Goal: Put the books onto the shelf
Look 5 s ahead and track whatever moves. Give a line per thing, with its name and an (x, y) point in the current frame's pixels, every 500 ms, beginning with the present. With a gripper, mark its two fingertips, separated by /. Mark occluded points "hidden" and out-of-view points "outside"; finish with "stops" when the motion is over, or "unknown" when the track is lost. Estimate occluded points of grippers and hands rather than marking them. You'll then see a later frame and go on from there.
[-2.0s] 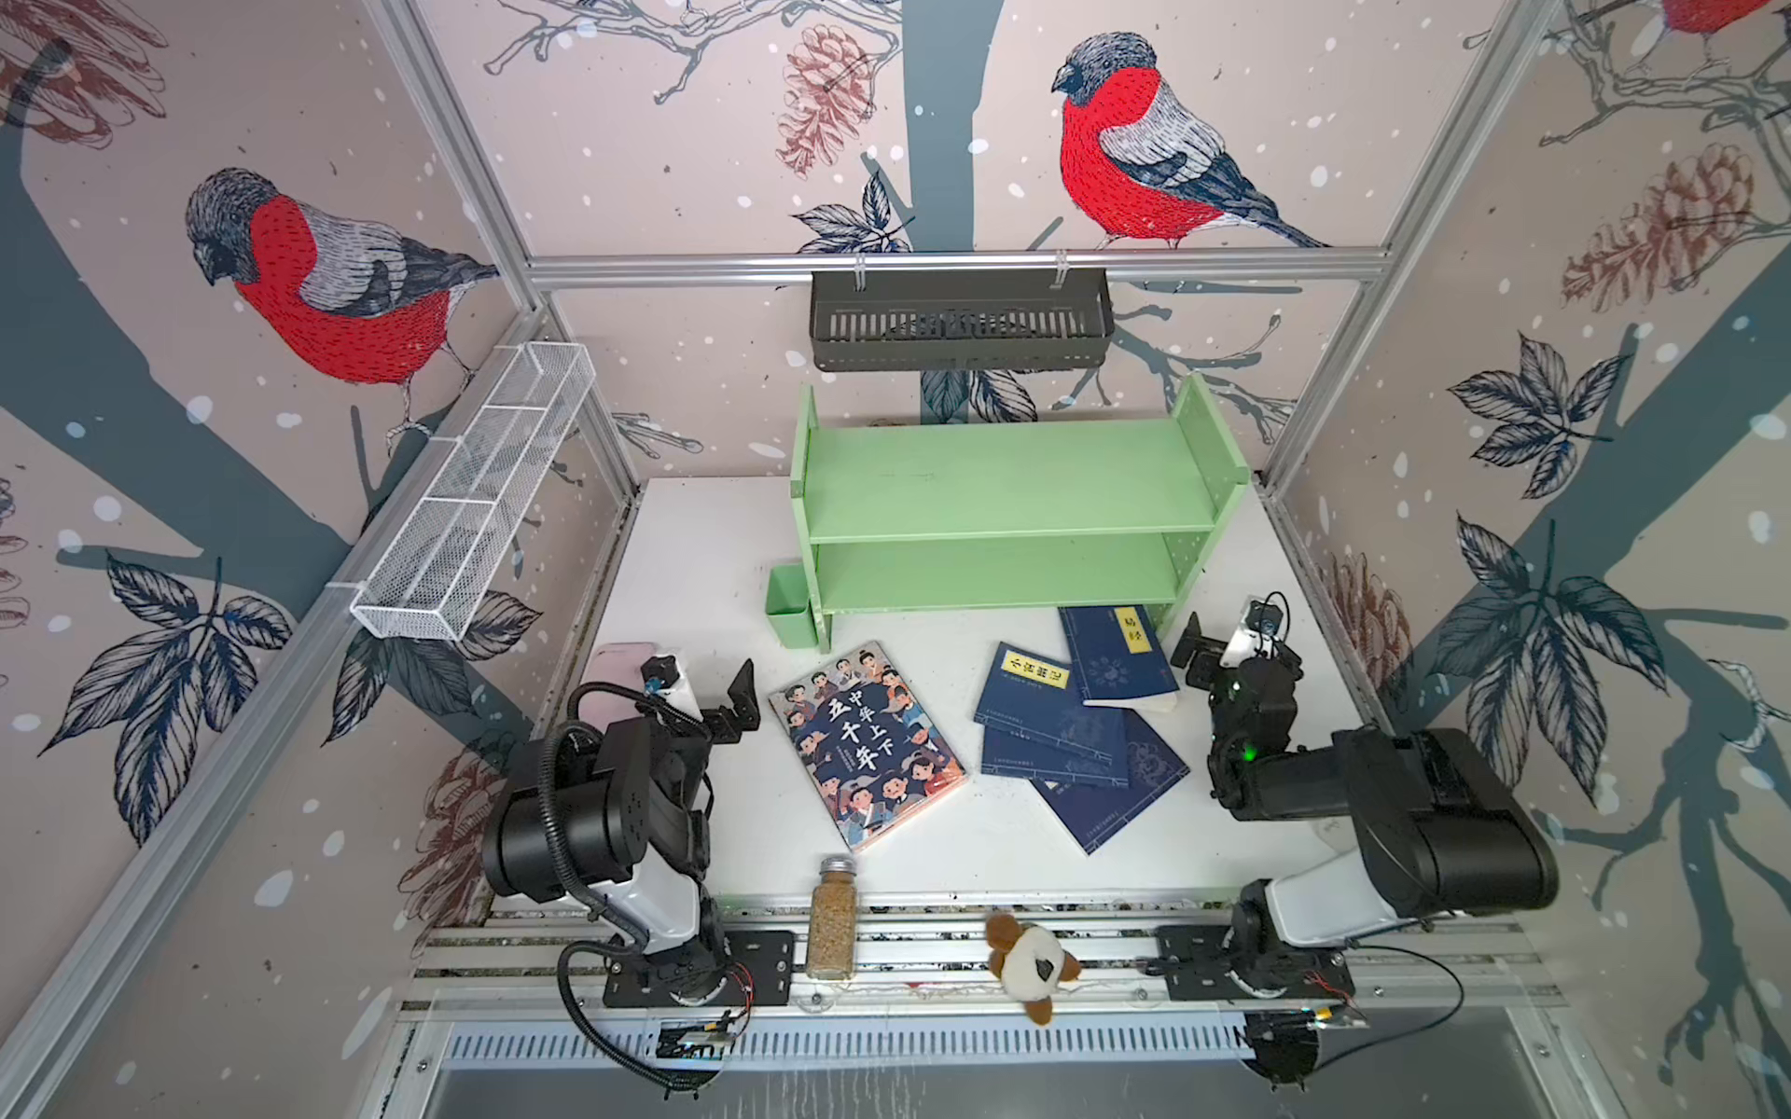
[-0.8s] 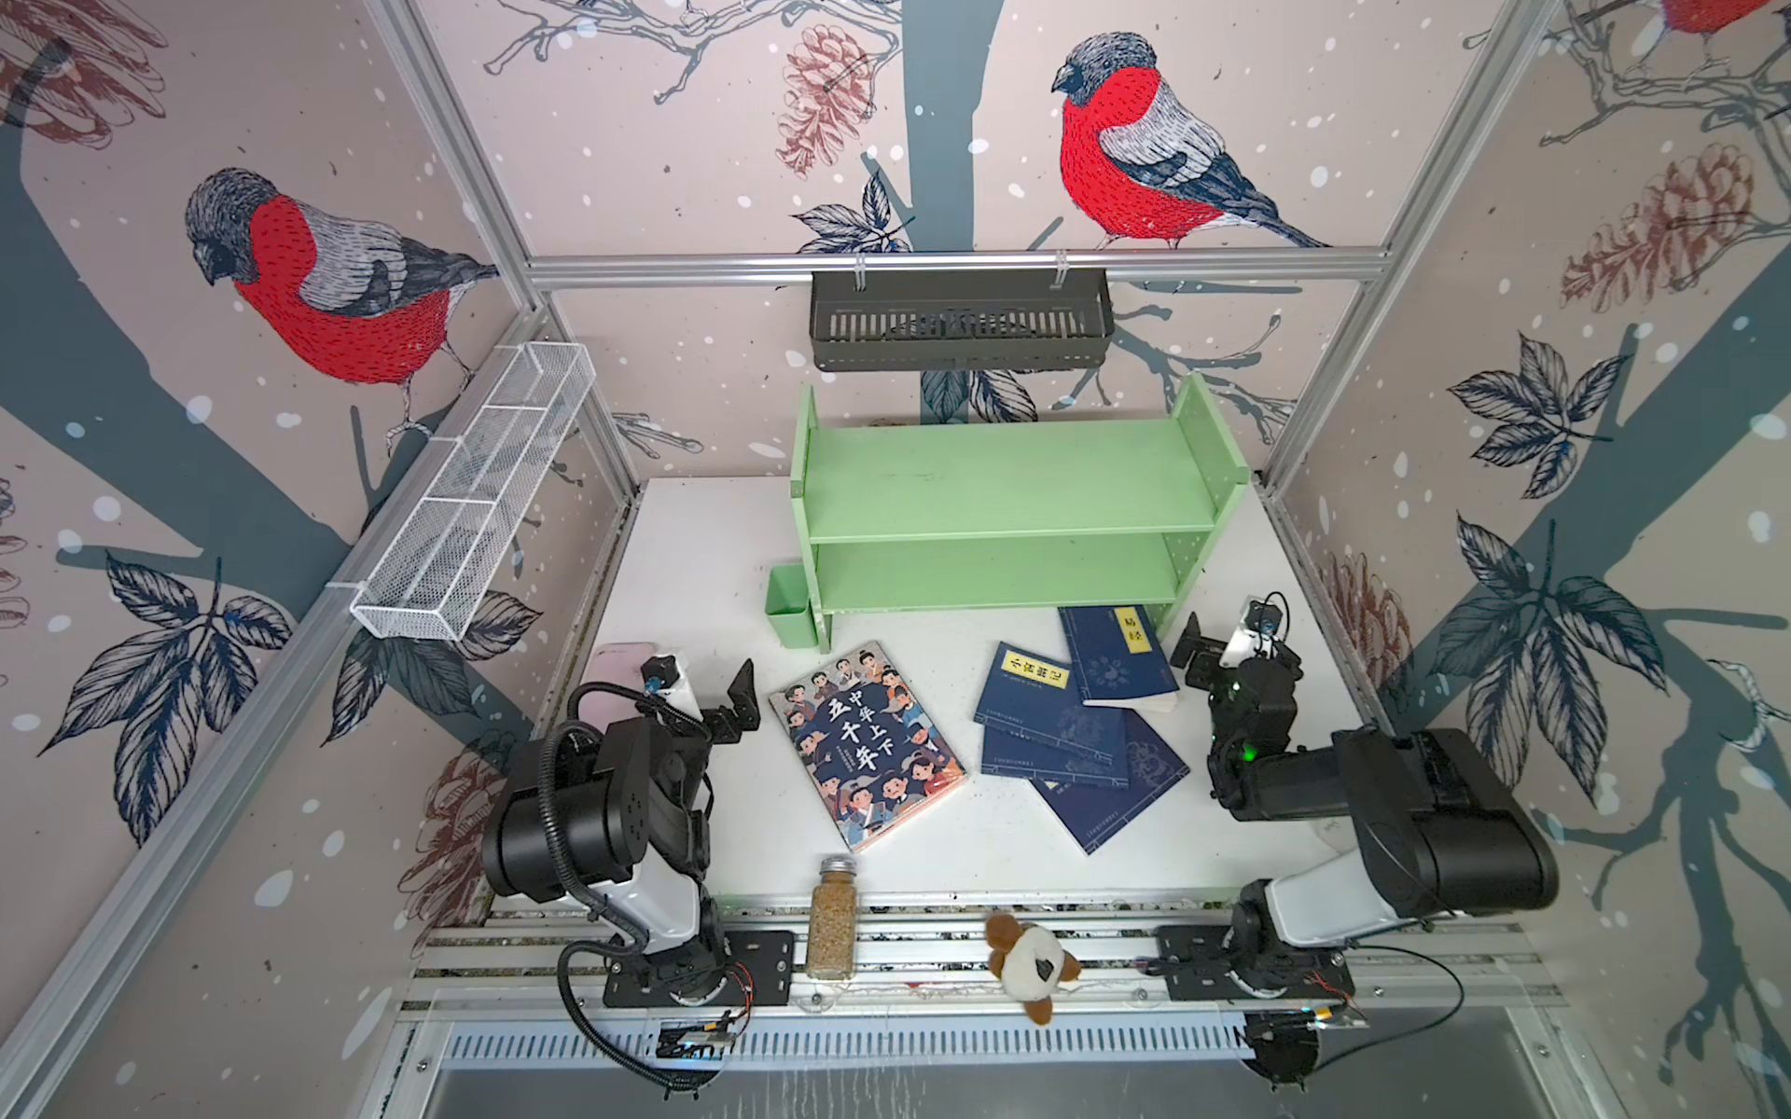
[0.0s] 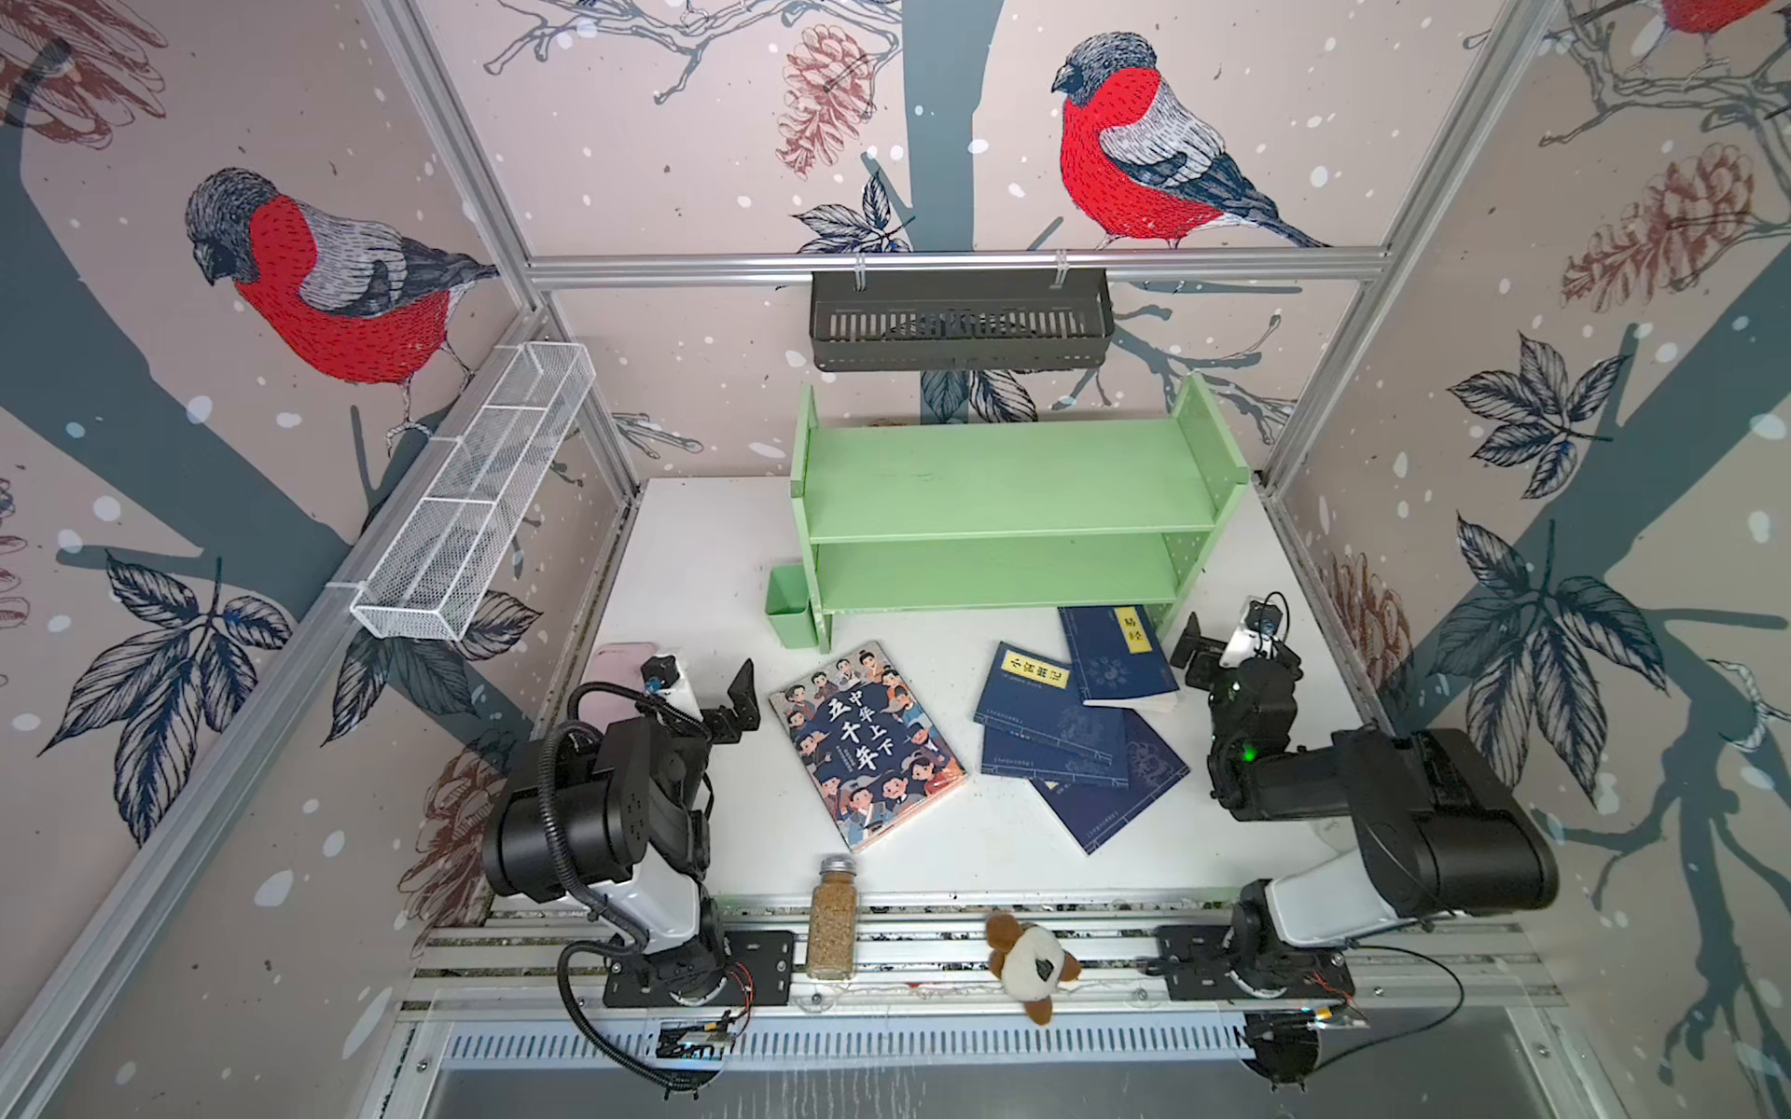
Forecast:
robot's left gripper: (686, 667)/(750, 664) (686, 667)/(750, 664) (694, 662)/(758, 663) (676, 599)/(747, 609) (700, 610)/(765, 624) (714, 616)/(774, 630) (728, 623)/(785, 640) (731, 633)/(788, 653) stops
robot's right gripper: (1194, 618)/(1265, 634) (1193, 618)/(1264, 634) (1191, 609)/(1264, 625) (1199, 587)/(1274, 610) (1178, 619)/(1246, 650) (1137, 665)/(1189, 704) (1148, 676)/(1192, 726) (1143, 675)/(1183, 723) (1139, 664)/(1173, 710) (1131, 668)/(1159, 708) (1137, 689)/(1152, 711)

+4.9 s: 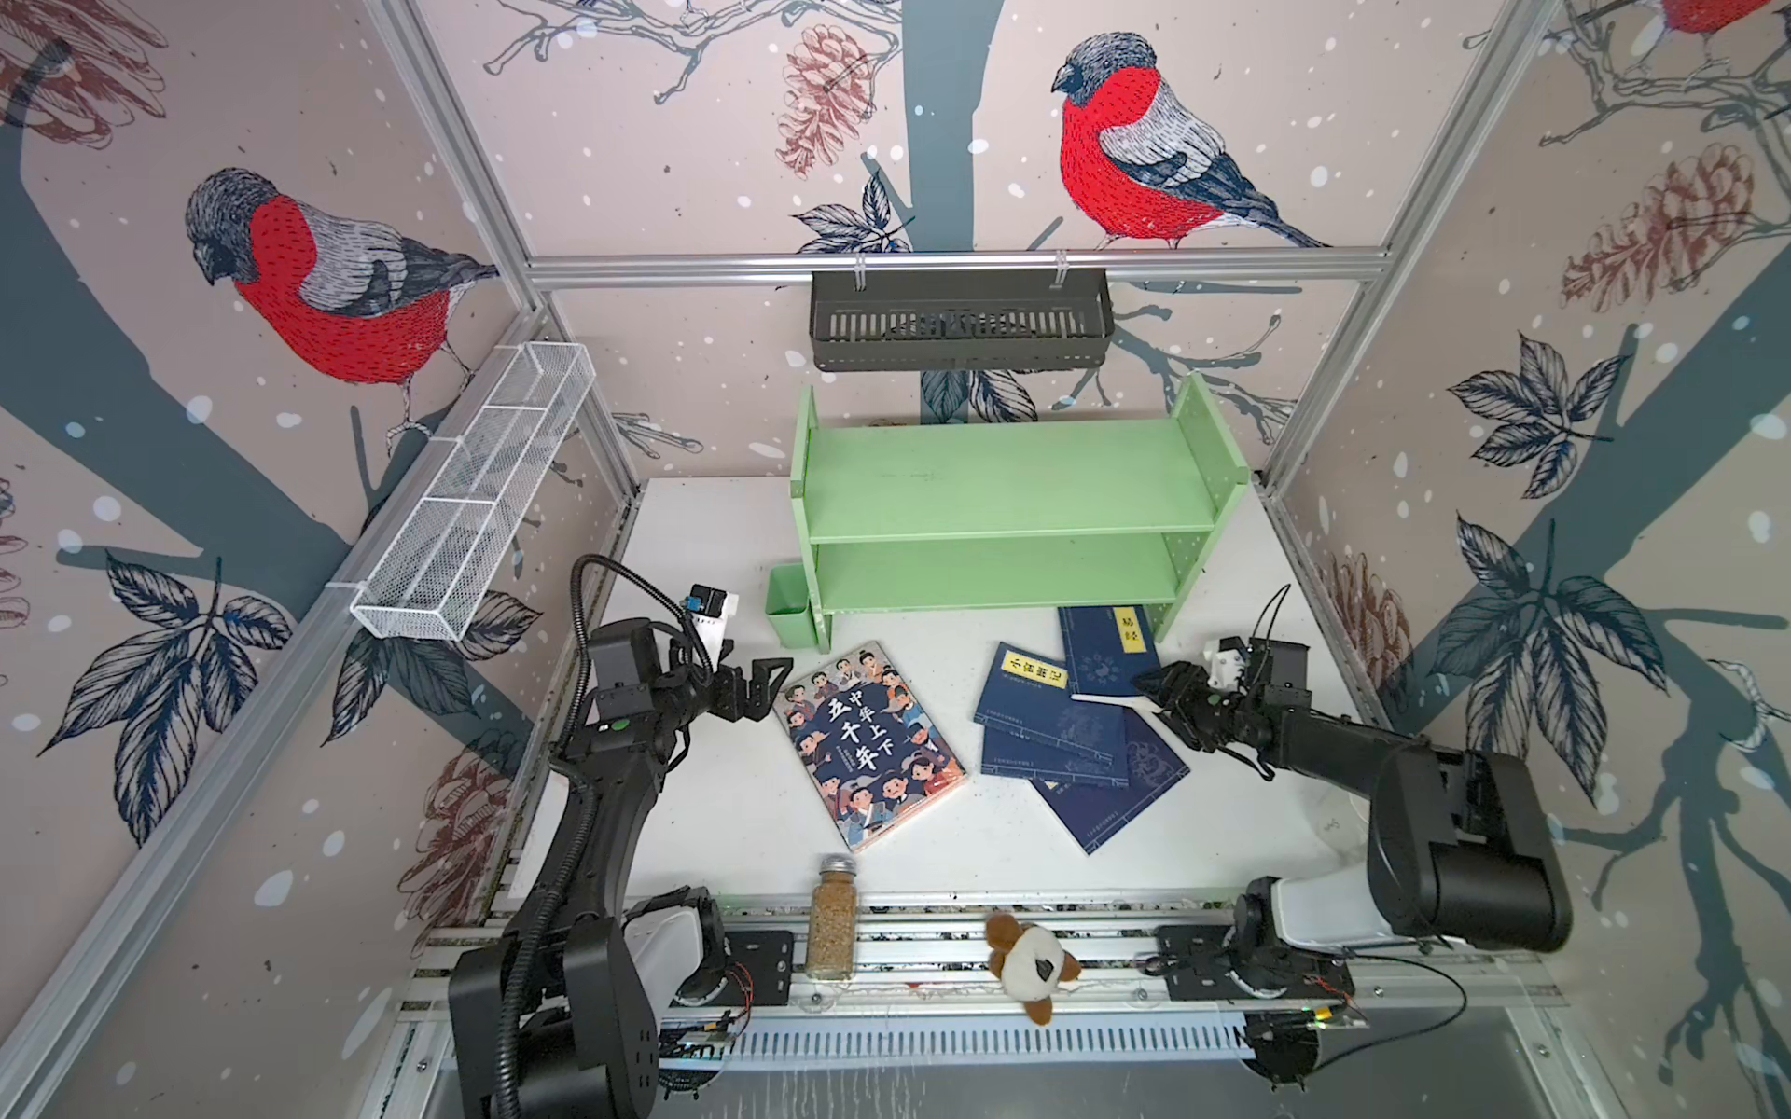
blue book with short yellow label: (1111, 646) (1108, 649) (1110, 649) (1115, 653) (1100, 658) (1066, 669) (1012, 685) (953, 678) (917, 666) (892, 660) (880, 660)
robot's left gripper: (735, 643)/(790, 662) (734, 637)/(789, 657) (735, 630)/(790, 649) (735, 612)/(787, 620) (742, 612)/(790, 614) (754, 623)/(796, 619) (765, 638)/(803, 632) (793, 637)/(812, 636) (798, 629)/(810, 635) (807, 633)/(813, 635) (816, 624)/(817, 626)
robot's right gripper: (1135, 683)/(1153, 709) (1145, 695)/(1153, 707) (1152, 694)/(1153, 696) (1159, 678)/(1161, 680) (1145, 674)/(1147, 677) (1113, 677)/(1115, 679) (1072, 706)/(1074, 706) (1036, 703)/(1035, 701) (997, 689)/(996, 686) (980, 683)/(979, 680) (964, 679)/(962, 677)

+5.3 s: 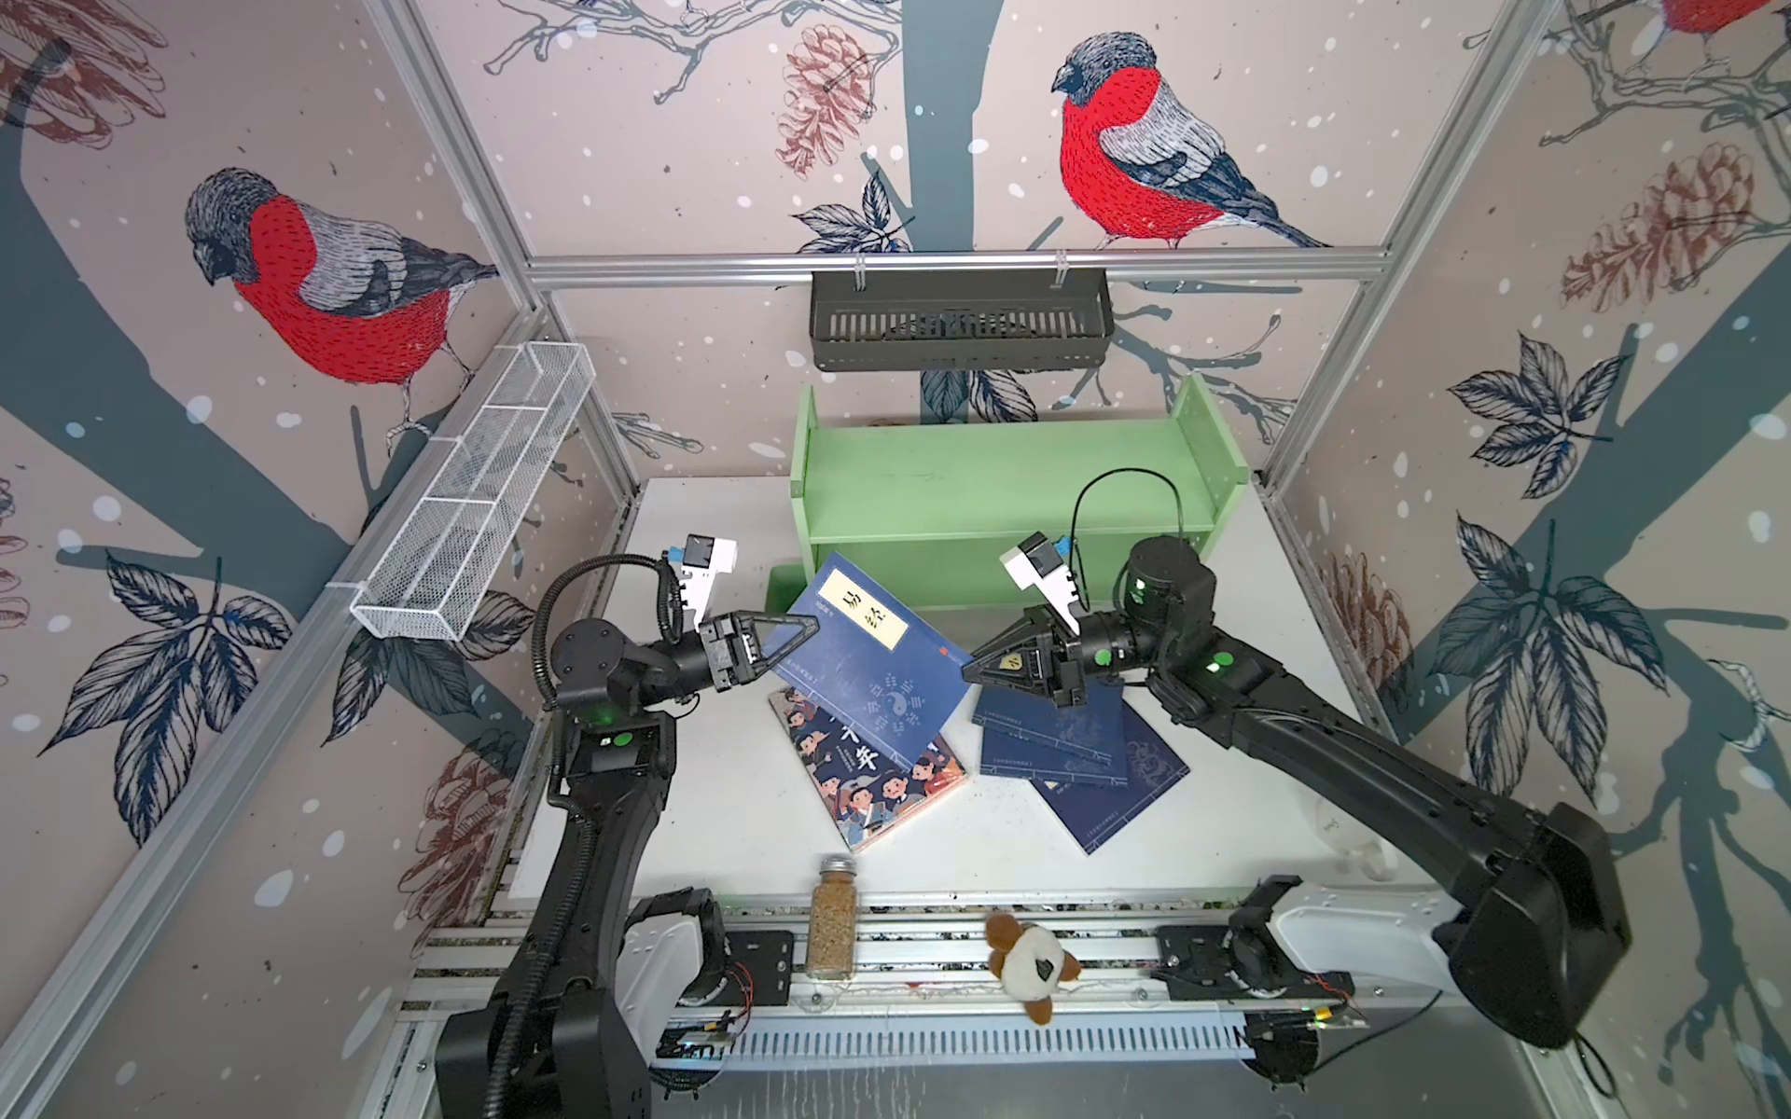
blue book with short yellow label: (873, 660) (864, 615) (851, 555) (843, 532) (841, 530) (868, 507) (920, 470) stops
robot's left gripper: (816, 623)/(816, 623) (804, 582)/(805, 583) (776, 523)/(777, 523) (771, 517)/(771, 516) (769, 520)/(769, 519) (765, 528)/(776, 521) (737, 516)/(767, 509) (739, 523)/(770, 517) stops
robot's right gripper: (964, 671)/(964, 668) (990, 649)/(985, 630) (959, 633)/(955, 620) (909, 602)/(903, 599) (893, 587)/(892, 588) (925, 559)/(924, 560) (972, 515)/(973, 516) (965, 505)/(967, 506) (969, 493)/(980, 500) (1001, 480)/(1031, 487) (977, 455)/(1002, 460)

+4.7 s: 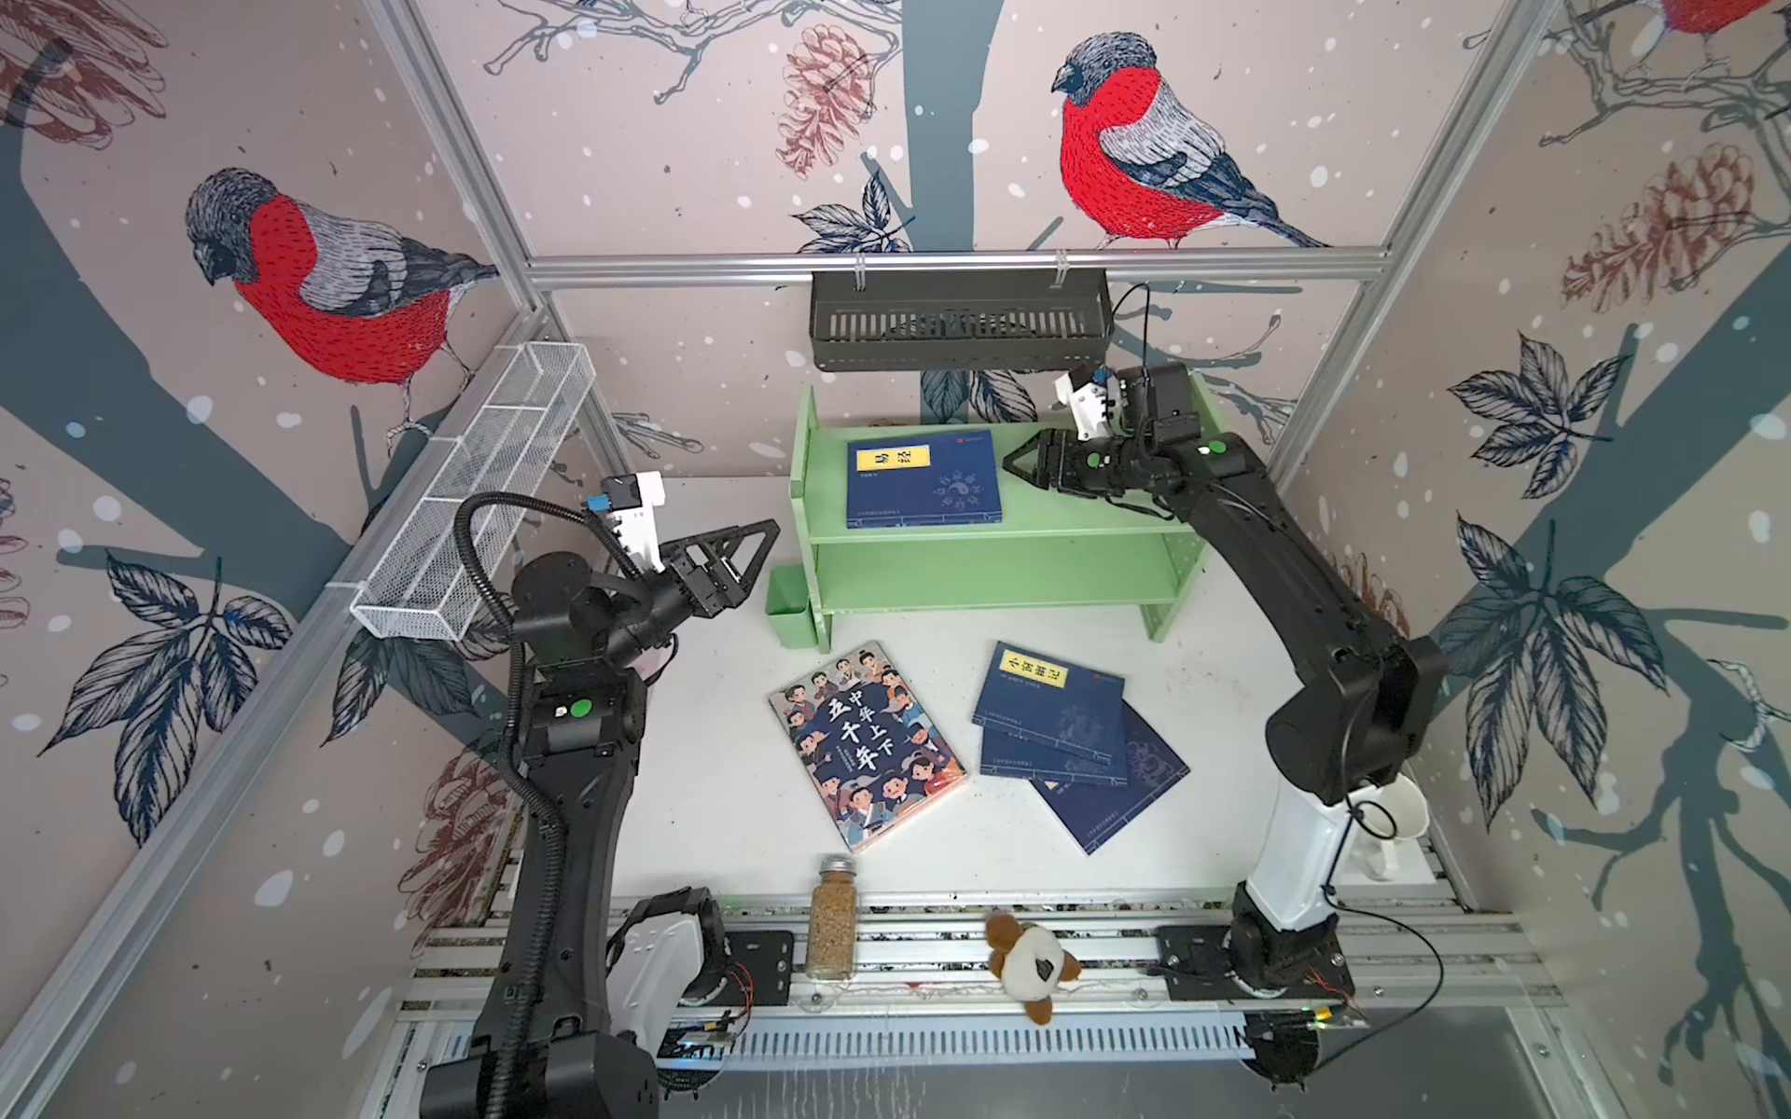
blue book with short yellow label: (923, 478) (918, 481) (906, 486) (897, 489) stops
robot's left gripper: (740, 529)/(773, 525) (739, 529)/(772, 524) (739, 528)/(771, 522) (738, 529)/(772, 523) (733, 532)/(770, 525) (734, 532)/(770, 524) (734, 533)/(770, 525) (732, 540)/(772, 535) (756, 596)/(796, 597) (787, 627)/(820, 633) (796, 638)/(830, 647)
robot's right gripper: (1002, 464)/(1031, 471) (960, 458)/(985, 461) (948, 461)/(972, 464) (952, 465)/(981, 470) (954, 491)/(981, 497) (940, 504)/(966, 508) (938, 503)/(964, 507) (1012, 540)/(1045, 539) (1066, 693)/(1100, 700) (1117, 676)/(1147, 697) (1108, 687)/(1135, 705)

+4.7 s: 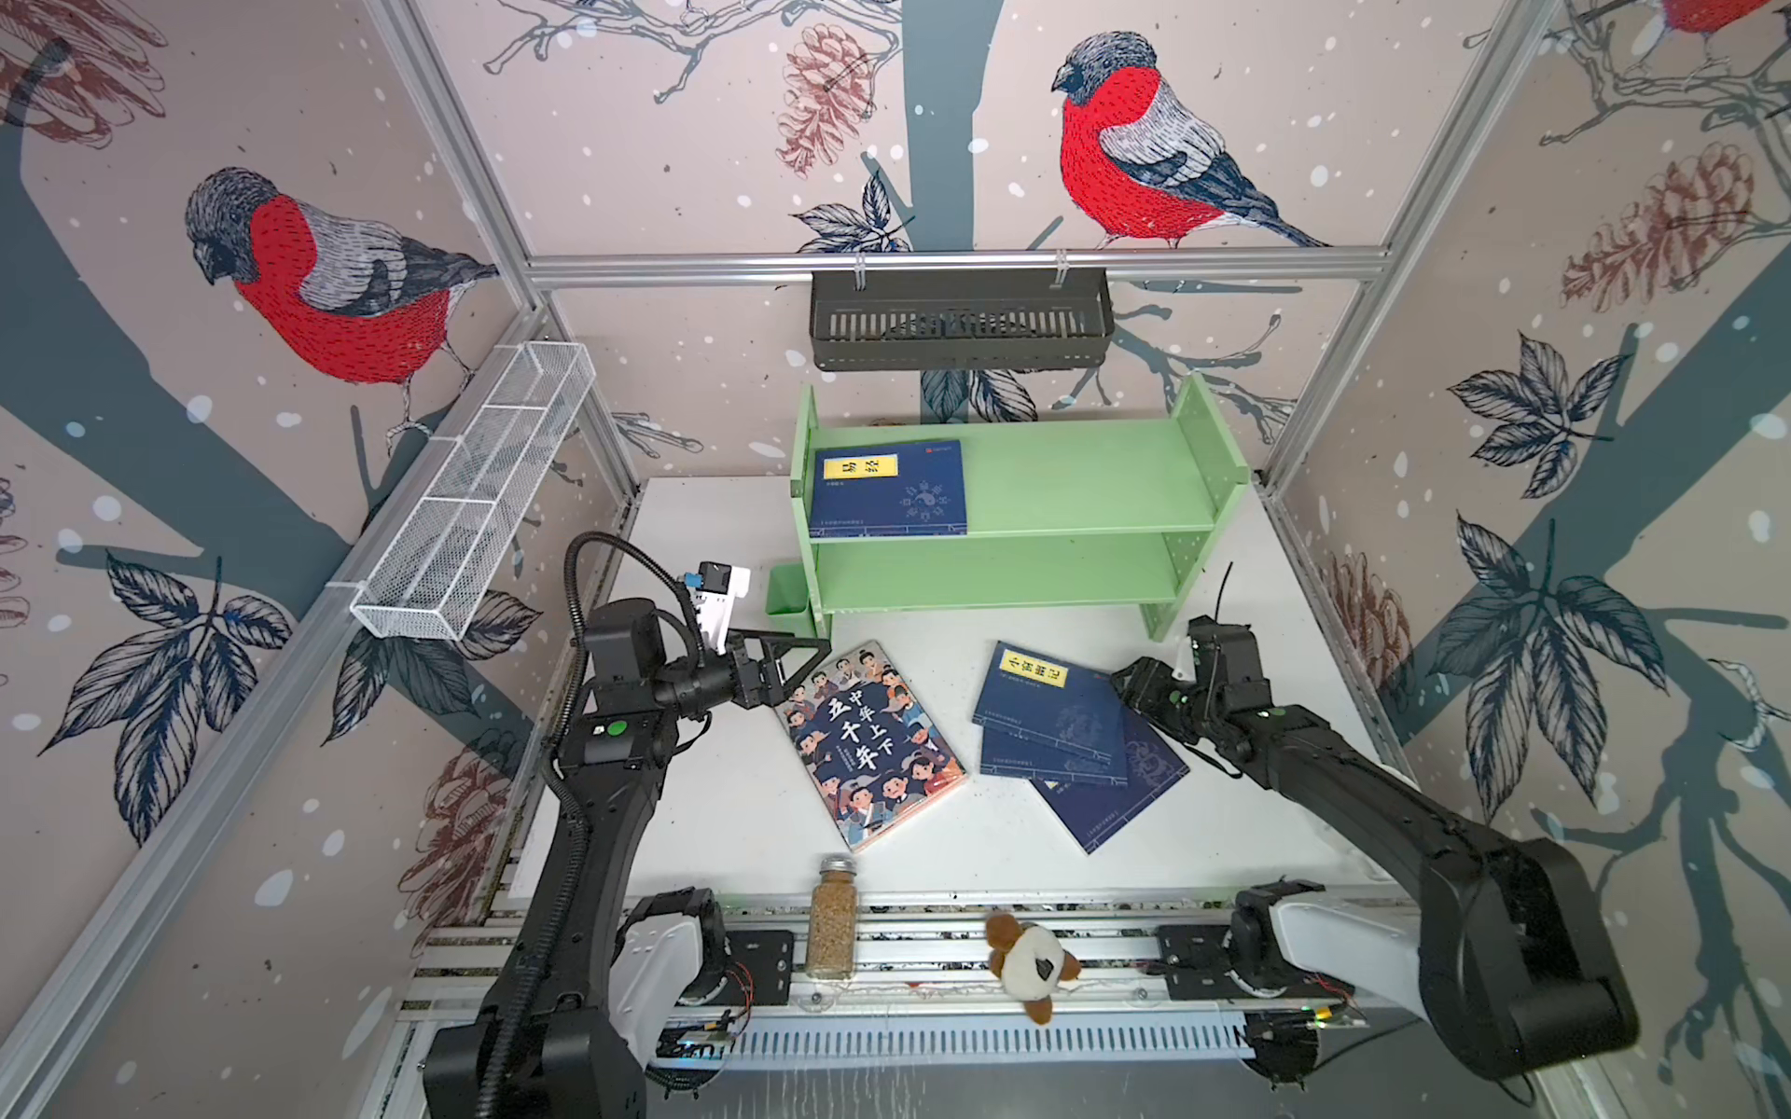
blue book with long yellow label: (1049, 699) (1049, 699) (1049, 699) (1045, 699) (1053, 693) (1052, 691) (1044, 691) (1016, 685) (972, 653) (942, 640) (926, 640)
robot's left gripper: (796, 638)/(828, 646) (796, 640)/(830, 647) (797, 638)/(829, 644) (797, 638)/(829, 644) (797, 636)/(830, 642) (798, 621)/(828, 620) (803, 621)/(829, 617) (813, 631)/(834, 632) (839, 640)/(852, 649) (862, 643)/(862, 660) (873, 642)/(870, 660)
robot's right gripper: (1112, 681)/(1141, 700) (1107, 682)/(1129, 696) (1107, 682)/(1126, 695) (1109, 682)/(1118, 688) (1123, 671)/(1126, 673) (1106, 646)/(1109, 647) (1086, 642)/(1089, 643) (1061, 635)/(1062, 634) (1033, 600)/(1033, 598) (1004, 582)/(1004, 580) (994, 576)/(993, 574)

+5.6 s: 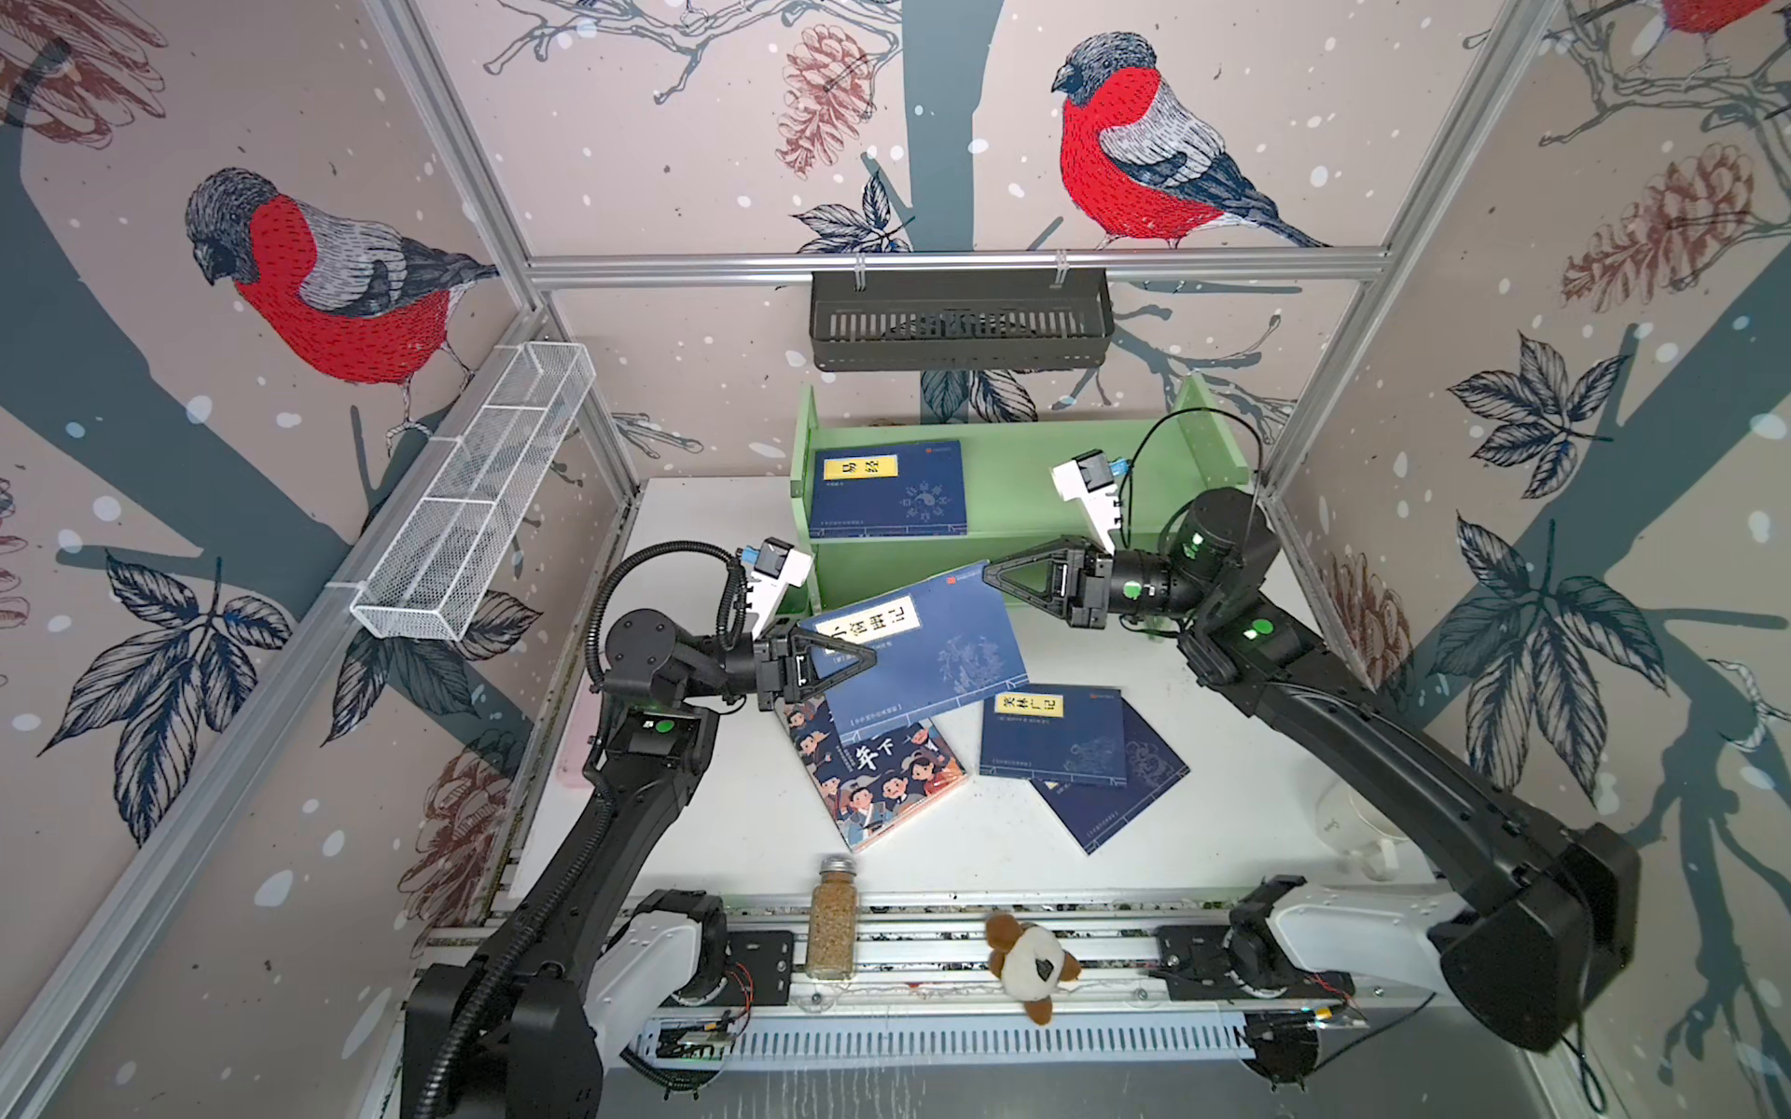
blue book with long yellow label: (915, 652) (912, 624) (910, 612) (923, 581) (920, 558) (909, 552) (907, 547) (922, 507) (924, 487) stops
robot's left gripper: (875, 652)/(874, 656) (874, 627)/(874, 629) (875, 613)/(875, 615) (846, 580)/(851, 594) (840, 574)/(845, 579) (841, 568)/(842, 569) (842, 560)/(843, 560) (815, 544)/(827, 547) (768, 523)/(811, 531) stops
robot's right gripper: (985, 573)/(985, 572) (1001, 595)/(999, 585) (991, 609)/(990, 606) (997, 584)/(997, 583) (996, 563)/(995, 563) (981, 556)/(980, 556) (982, 555)/(982, 556) (995, 525)/(995, 525) (991, 494)/(991, 496) (975, 493)/(976, 495) (966, 492)/(970, 497)

